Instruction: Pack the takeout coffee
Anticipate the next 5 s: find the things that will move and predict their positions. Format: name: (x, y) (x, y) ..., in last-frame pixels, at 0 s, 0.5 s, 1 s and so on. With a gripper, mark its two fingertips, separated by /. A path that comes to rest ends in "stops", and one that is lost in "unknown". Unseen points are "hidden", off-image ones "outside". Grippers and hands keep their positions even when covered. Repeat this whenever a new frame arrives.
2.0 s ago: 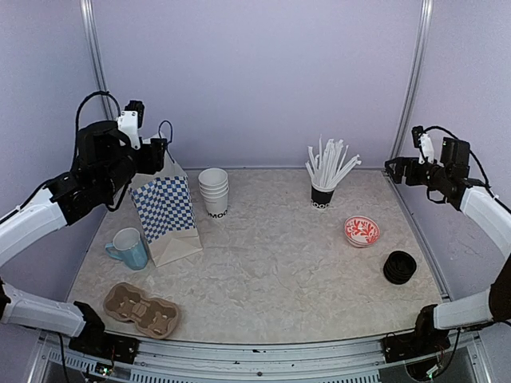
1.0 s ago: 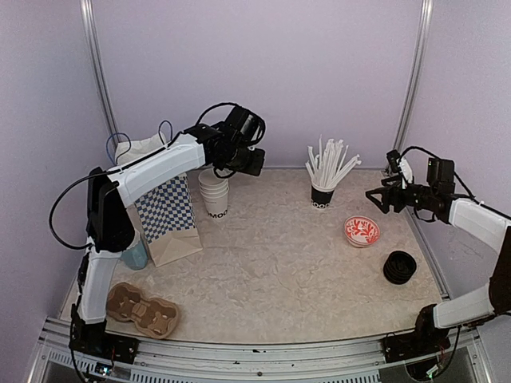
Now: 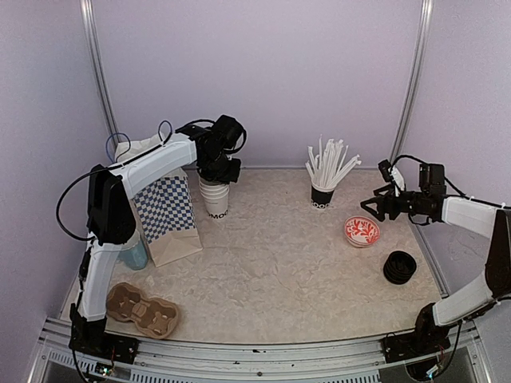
white paper cup: (214, 188) (221, 180) (238, 175) (247, 180) hidden (283, 223) hidden (278, 246) stops
stack of white paper cups: (215, 195) (222, 187) (238, 183) (247, 191) (247, 191) hidden (247, 191) stops
robot's left gripper: (227, 181)/(228, 181) (241, 174)/(242, 174) (247, 169)/(248, 169) (253, 169)/(254, 170) (267, 151)/(267, 152) (296, 222)/(297, 223) (301, 253)/(301, 254) (288, 249)/(293, 259) (289, 241)/(297, 257) (290, 238)/(299, 254) (291, 238)/(300, 254)
robot's right gripper: (361, 204)/(374, 193) (360, 206)/(372, 195) (360, 207)/(372, 196) (357, 207)/(369, 196) (357, 207)/(369, 196) (361, 206)/(371, 193) (381, 233)/(386, 222) (391, 264)/(395, 251) (397, 273)/(401, 264) (399, 274)/(400, 270) (399, 269)/(399, 267)

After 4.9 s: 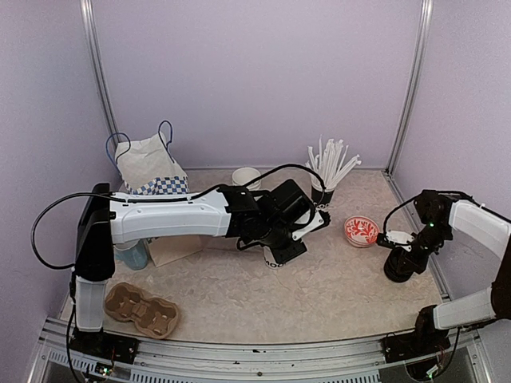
white paper cup: (278, 246) (278, 246) (278, 246) (278, 246) (278, 246) (278, 246) (278, 246) (278, 246) (278, 246) (278, 246) (265, 254)
black cup lid: (401, 260) (387, 217) (333, 179) (326, 177) (326, 176) (326, 176) (326, 177) (314, 168) (277, 184) (245, 212) (238, 217)
robot's left gripper: (291, 238)/(300, 255) (289, 208)/(305, 231) (306, 165)/(325, 190) (312, 167)/(329, 194) (313, 174)/(328, 197) (314, 173)/(329, 196) (317, 174)/(329, 195) (304, 169)/(320, 186) (265, 176)/(284, 190) (229, 204)/(248, 220) (222, 210)/(240, 225)
robot's right gripper: (399, 271)/(399, 270) (385, 229)/(385, 228) (340, 190)/(340, 190) (335, 190)/(335, 189) (335, 190)/(334, 189) (335, 190)/(334, 189) (335, 191)/(333, 189) (334, 196)/(328, 186) (315, 236)/(316, 224) (298, 244)/(296, 229) (285, 262)/(277, 247)

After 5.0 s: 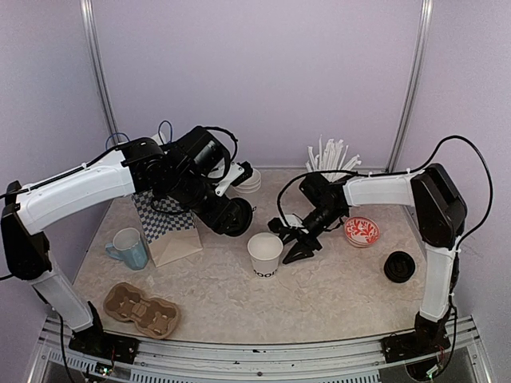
white paper cup: (265, 255) (255, 266) stops
black cup lid: (238, 217) (240, 234) (246, 248) (251, 249) (254, 251) (259, 254) stops
robot's left gripper: (222, 210)/(240, 226) (226, 226)/(242, 243) (233, 240)/(248, 257) (239, 240)/(254, 257) (242, 243)/(257, 259) (249, 245)/(265, 263) (249, 238)/(271, 263) (225, 222)/(249, 230) (234, 244)/(252, 247) (244, 248)/(257, 251) (245, 248)/(258, 251)
robot's right gripper: (284, 263)/(277, 248) (283, 278)/(273, 264) (299, 263)/(293, 248) (299, 262)/(293, 248) (300, 262)/(294, 248) (300, 261)/(294, 248) (302, 261)/(296, 248) (297, 252)/(295, 246) (285, 269)/(284, 267) (279, 264)/(278, 265) (276, 262)/(276, 265)

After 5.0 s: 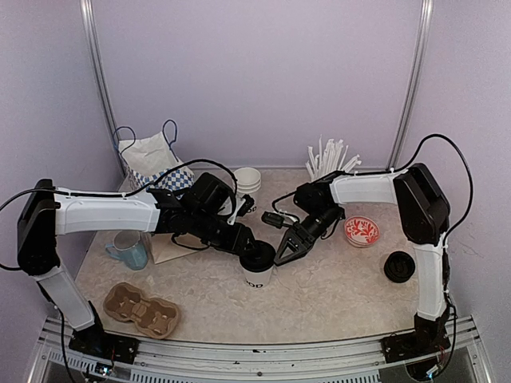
robot's left gripper: (245, 248)/(258, 251) (245, 249)/(257, 252) (244, 239)/(265, 247) (234, 226)/(252, 234) (229, 250)/(249, 260) (222, 241)/(237, 244) (226, 251)/(238, 251) (230, 251)/(240, 251) (231, 252)/(241, 252) (233, 252)/(242, 251) (230, 247)/(245, 249)
robot's right gripper: (276, 262)/(276, 265) (274, 262)/(275, 265) (275, 258)/(277, 259) (275, 270)/(277, 268) (272, 241)/(274, 240) (288, 243)/(290, 241) (274, 247)/(276, 246) (271, 251)/(273, 251) (272, 252)/(274, 253) (273, 253)/(274, 254) (275, 250)/(277, 247)

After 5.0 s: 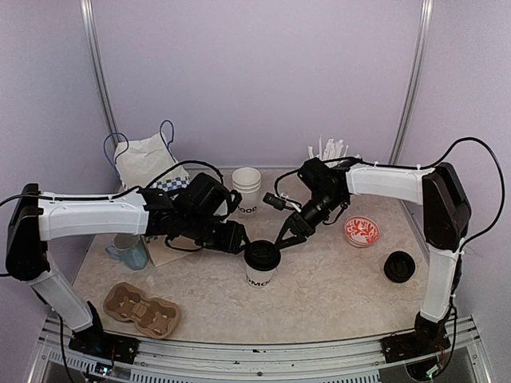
white paper cup: (261, 266) (260, 265) (260, 265) (260, 265) (260, 265) (260, 265) (271, 236) (284, 205) stops
black cup lid: (262, 255) (260, 255) (260, 255) (260, 255) (260, 255) (260, 255) (272, 225) (284, 192) (284, 196) stops
robot's left gripper: (232, 242)/(248, 245) (226, 153)/(259, 164) (189, 137)/(224, 146) (181, 129)/(216, 137) (182, 131)/(217, 140) (184, 132)/(219, 142) (184, 133)/(220, 144) (185, 134)/(221, 145) stops
robot's right gripper: (276, 248)/(279, 243) (284, 212)/(284, 188) (266, 250)/(260, 223) (262, 262)/(253, 236) (262, 265)/(254, 241) (262, 266)/(255, 244) (274, 217)/(276, 199) (281, 195)/(288, 182) (278, 193)/(288, 178) (252, 174)/(257, 160) (243, 190)/(248, 178)

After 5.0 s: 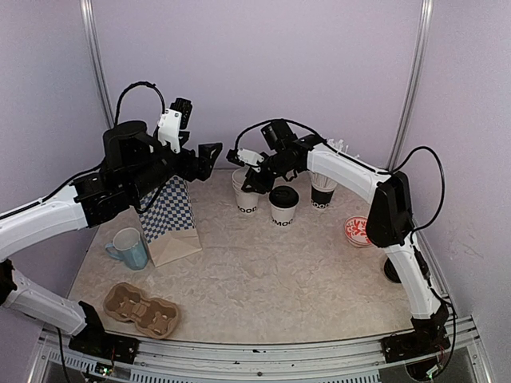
stack of white paper cups: (247, 191) (247, 191) (247, 191) (248, 191) (249, 191) (249, 193) (246, 196) (243, 204) (246, 208) (256, 219) (254, 238)
robot's left gripper: (189, 135)/(220, 146) (190, 136)/(221, 147) (191, 136)/(222, 147) (191, 134)/(222, 145) (191, 134)/(222, 146) (192, 135)/(222, 146) (193, 135)/(223, 147) (192, 134)/(223, 145) (196, 135)/(226, 147) (211, 215)/(230, 243) (232, 228)/(244, 256)
robot's right gripper: (243, 190)/(248, 178) (243, 188)/(246, 180) (244, 188)/(247, 180) (243, 189)/(246, 181) (243, 193)/(245, 187) (241, 195)/(242, 192) (240, 195)/(241, 194) (238, 202)/(239, 202) (242, 201)/(242, 201) (256, 215)/(256, 215) (254, 232)/(254, 232)

